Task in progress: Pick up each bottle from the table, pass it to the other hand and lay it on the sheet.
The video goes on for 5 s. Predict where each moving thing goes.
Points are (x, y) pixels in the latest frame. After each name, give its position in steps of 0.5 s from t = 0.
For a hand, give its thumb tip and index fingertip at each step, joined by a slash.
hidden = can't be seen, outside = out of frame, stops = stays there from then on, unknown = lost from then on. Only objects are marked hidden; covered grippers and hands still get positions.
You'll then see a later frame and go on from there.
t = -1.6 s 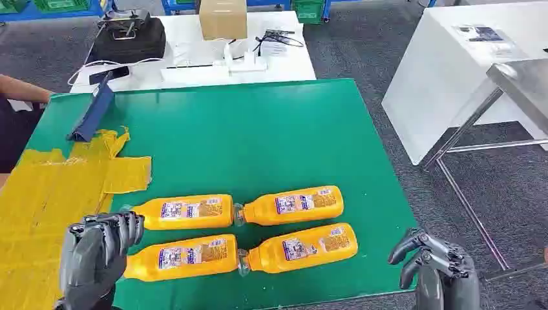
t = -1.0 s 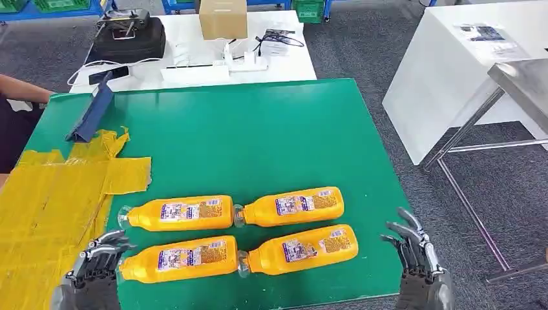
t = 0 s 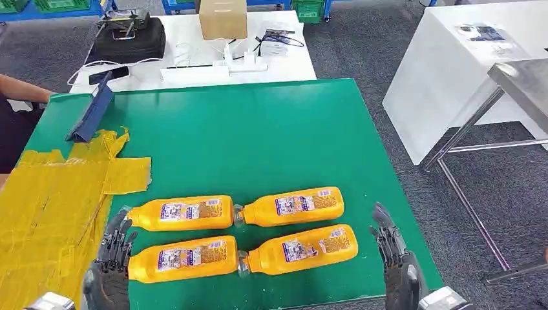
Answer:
orange detergent bottle: (301, 250) (301, 250) (301, 250) (301, 250) (304, 252) (312, 258) (302, 249) (287, 237) (272, 224) (246, 241) (214, 269)
left robot hand: (91, 273)/(126, 210) (100, 265)/(133, 210) (104, 259)/(137, 209) (101, 253)/(138, 203) (102, 242)/(142, 195) (105, 236)/(146, 189) (109, 244)/(144, 192) (114, 255)/(141, 196) (118, 266)/(139, 200) (154, 272)/(153, 196) (172, 286)/(175, 196)
right robot hand: (409, 267)/(372, 228) (363, 258)/(365, 207) (331, 258)/(348, 201) (318, 272)/(318, 215) (315, 280)/(311, 225) (327, 286)/(329, 233) (319, 287)/(324, 230) (307, 286)/(313, 225) (294, 286)/(301, 219) (281, 294)/(278, 228) (270, 301)/(247, 244)

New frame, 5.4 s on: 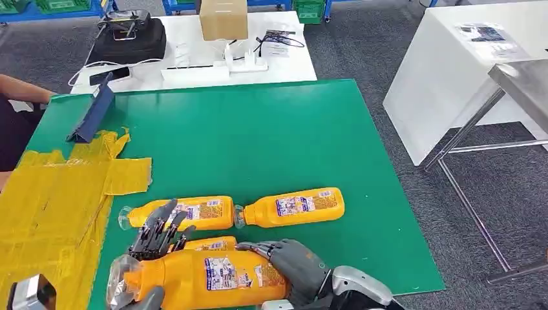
orange detergent bottle: (200, 278) (192, 273) (159, 250) (107, 210) (120, 194) (116, 192) (120, 195) (121, 195) (119, 196) (75, 206) (13, 224)
left robot hand: (159, 289)/(175, 200) (157, 275)/(140, 241) (149, 250)/(123, 225) (140, 206)/(116, 194) (152, 221)/(170, 190) (147, 218)/(164, 186) (150, 215)/(164, 173) (152, 207)/(161, 164) (142, 199)/(154, 164) (99, 197)/(139, 162) (68, 198)/(127, 159)
right robot hand: (261, 304)/(236, 246) (258, 304)/(236, 243) (251, 305)/(242, 233) (249, 303)/(242, 236) (245, 287)/(231, 231) (233, 283)/(222, 229) (232, 290)/(223, 238) (236, 294)/(226, 242) (240, 296)/(230, 245) (244, 290)/(241, 228) (245, 285)/(242, 214)
human hand: outside (44, 105)/(58, 108) (56, 112)/(73, 118) (56, 111)/(74, 122) (56, 114)/(74, 123) (49, 116)/(68, 128) (49, 126)/(64, 135) (57, 149)/(59, 161) (94, 174)/(82, 208) (52, 184)/(37, 220) outside

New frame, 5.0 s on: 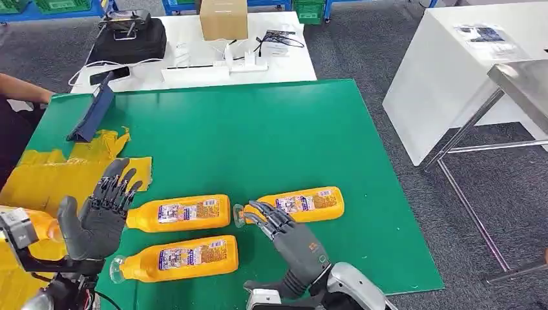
orange detergent bottle: (13, 224) hidden hidden (112, 54) (130, 60) (138, 61) stops
orange detergent bottle: (178, 259) (178, 259) (178, 259) (178, 259) (178, 259) (178, 259) (178, 260) (178, 260) (171, 284) (169, 295) (170, 289)
left robot hand: (68, 198)/(127, 159) (64, 199)/(134, 153) (75, 184)/(141, 139) (89, 177)/(154, 135) (99, 173)/(166, 132) (105, 169)/(173, 129) (110, 165)/(180, 127) (116, 159)/(188, 126) (116, 149)/(191, 114) (114, 144)/(190, 108) (107, 149)/(180, 110)
right robot hand: (245, 285)/(242, 214) (235, 261)/(228, 199) (210, 240)/(202, 201) (204, 252)/(192, 213) (215, 270)/(190, 224) (223, 278)/(192, 230) (222, 282)/(192, 235) (218, 286)/(189, 239) (218, 301)/(186, 260) (219, 306)/(184, 269) (218, 302)/(185, 263)
human hand: outside outside outside (123, 75)/(143, 74) (138, 76)/(158, 76) outside outside outside outside outside outside

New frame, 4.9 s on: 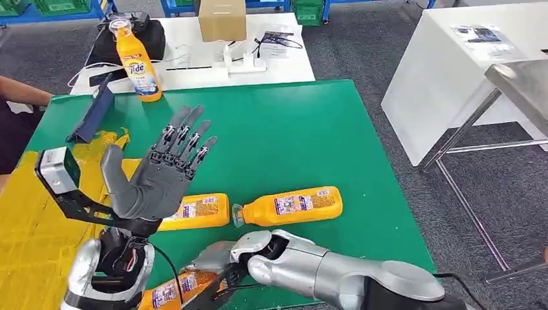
orange detergent bottle: (169, 295) (177, 264) (185, 232) (194, 205) (203, 197) (245, 174) (394, 143) (456, 137) (315, 164) (248, 189) (212, 200)
orange detergent bottle: (176, 212) (179, 193) (182, 174) (184, 164) (177, 189) (175, 203) stops
left robot hand: (113, 146)/(188, 108) (83, 161)/(151, 116) (53, 176)/(115, 124) (43, 194)/(94, 135) (115, 222)/(134, 159) (146, 233)/(147, 167) (140, 239)/(133, 172) (135, 244)/(127, 177) (125, 255)/(121, 182) (124, 257)/(121, 182) (135, 254)/(130, 179)
right robot hand: (218, 305)/(182, 268) (218, 289)/(197, 244) (218, 273)/(211, 220) (219, 260)/(225, 200) (226, 260)/(236, 192) (248, 250)/(280, 181) (329, 221)/(397, 190) (370, 212)/(450, 198) (299, 239)/(342, 184) (264, 259)/(282, 189) (243, 262)/(245, 193)
human hand: outside outside outside (47, 103)/(58, 108) (110, 157)/(110, 170) (130, 185)/(123, 201) (60, 152)/(66, 158) (39, 135)/(49, 140) stops

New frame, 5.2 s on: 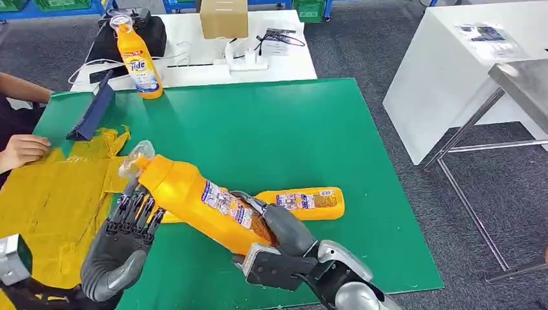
orange detergent bottle: (199, 202) (175, 207) (152, 211) (128, 216) (122, 219) (140, 222) (107, 219) (75, 217) (52, 215) (43, 214) (56, 230)
left robot hand: (141, 253)/(135, 177) (145, 248)/(138, 172) (148, 244)/(140, 168) (152, 240)/(142, 163) (149, 241)/(137, 185) (164, 247)/(152, 188) (129, 243)/(127, 189) (94, 239)/(101, 190) (69, 234)/(83, 190) (60, 229)/(75, 189) (72, 246)/(86, 211)
right robot hand: (235, 259)/(231, 193) (220, 261)/(211, 195) (205, 262)/(190, 197) (190, 264)/(170, 199) (188, 265)/(164, 202) (193, 269)/(164, 197) (239, 255)/(218, 190) (284, 242)/(272, 182) (312, 234)/(303, 179) (312, 235)/(298, 182) (298, 236)/(285, 183)

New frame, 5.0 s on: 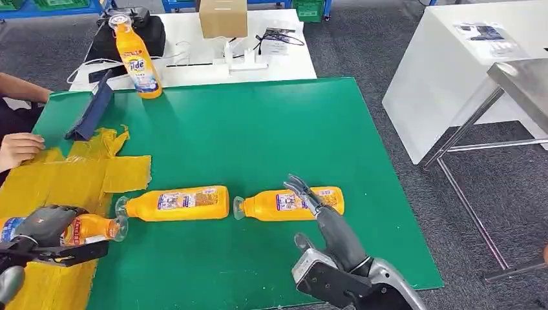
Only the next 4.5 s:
orange detergent bottle: (56, 230) (66, 233) (76, 236) (84, 241) (86, 247) hidden hidden (86, 56) (134, 76) (134, 77)
orange detergent bottle: (291, 204) (291, 204) (291, 204) (291, 204) (291, 204) (291, 204) (291, 204) (291, 204) (291, 206) (292, 215)
left robot hand: (72, 246)/(86, 211) (77, 249)/(94, 208) (82, 252)/(103, 205) (87, 247)/(108, 195) (71, 208)/(90, 159) (34, 179)/(70, 138) (35, 166)/(77, 128) (48, 156)/(92, 119) (56, 149)/(101, 111) (66, 137)/(108, 103)
right robot hand: (298, 236)/(285, 183) (298, 236)/(285, 183) (297, 236)/(285, 182) (299, 236)/(291, 178) (311, 236)/(313, 170) (321, 230)/(321, 173) (320, 220)/(317, 174) (303, 220)/(303, 179) (297, 224)/(299, 185) (291, 236)/(301, 194)
human hand: (34, 134)/(45, 140) outside outside outside (36, 220)/(22, 247) outside outside (102, 82)/(118, 81) (127, 87)/(146, 87) (72, 63)/(99, 70)

